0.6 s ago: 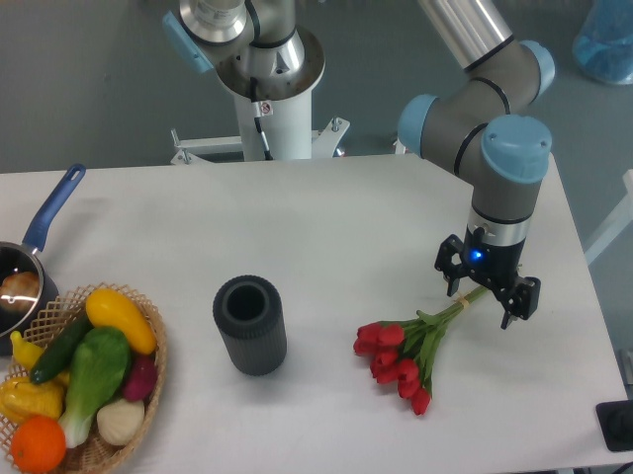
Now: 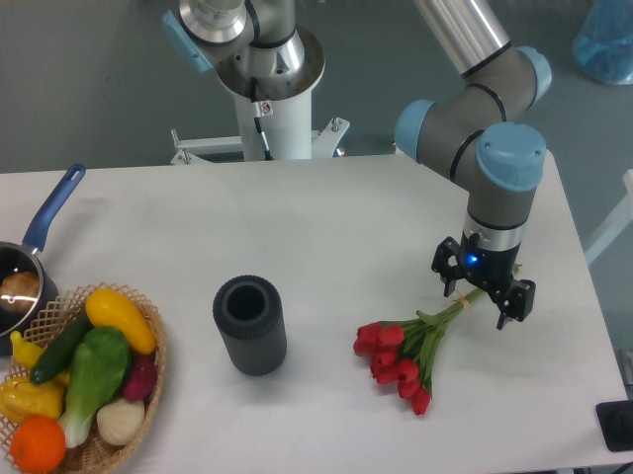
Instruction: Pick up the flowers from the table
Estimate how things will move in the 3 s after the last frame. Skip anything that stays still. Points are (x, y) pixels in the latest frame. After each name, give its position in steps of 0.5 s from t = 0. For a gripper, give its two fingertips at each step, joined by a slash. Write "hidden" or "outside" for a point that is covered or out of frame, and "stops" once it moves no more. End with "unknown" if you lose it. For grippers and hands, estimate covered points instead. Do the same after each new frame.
red tulip bouquet: (417, 341) (417, 341) (417, 341) (415, 340) (421, 339) (452, 337) (472, 330)
gripper: (502, 324)/(453, 295) (487, 327)/(438, 299) (468, 335)/(422, 305) (440, 345)/(398, 313) (417, 333)/(417, 333) (459, 329)/(459, 329) (483, 322)/(483, 322)

